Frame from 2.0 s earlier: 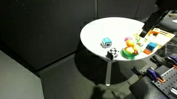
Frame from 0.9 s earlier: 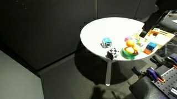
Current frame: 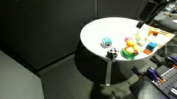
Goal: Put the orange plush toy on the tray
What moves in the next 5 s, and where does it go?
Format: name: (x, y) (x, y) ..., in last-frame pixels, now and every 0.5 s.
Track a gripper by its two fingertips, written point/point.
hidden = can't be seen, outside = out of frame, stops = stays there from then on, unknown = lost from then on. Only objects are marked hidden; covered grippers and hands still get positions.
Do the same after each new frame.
gripper: (147, 23)/(139, 28) (142, 22)/(133, 26) (142, 22)/(133, 27) (141, 23)/(133, 28) (141, 24)/(133, 29) (142, 27)/(135, 32) (139, 28)/(132, 33) (138, 30)/(131, 34) (139, 34)/(133, 38) (136, 36)/(130, 41) (134, 39)/(129, 43)

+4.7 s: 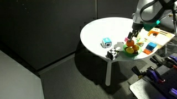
orange plush toy: (130, 43) (130, 43) (130, 42) (132, 41) (136, 36) (140, 32) (147, 28) (152, 27) (155, 27) (157, 28) (157, 33)
gripper: (135, 37)/(129, 41) (134, 40)/(129, 44) (133, 41)/(129, 44) (133, 39)/(129, 43) (137, 35)/(132, 38) (144, 30)/(138, 33) (152, 28)/(144, 29) (160, 26)/(151, 27) (163, 26)/(154, 27) (162, 27)/(153, 28) (162, 28)/(153, 29)

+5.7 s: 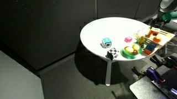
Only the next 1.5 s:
orange plush toy: (157, 39) (154, 38) (152, 36) (151, 36)
gripper: (161, 27)/(151, 29) (158, 25)/(148, 27) (158, 24)/(148, 26) (160, 24)/(150, 27)

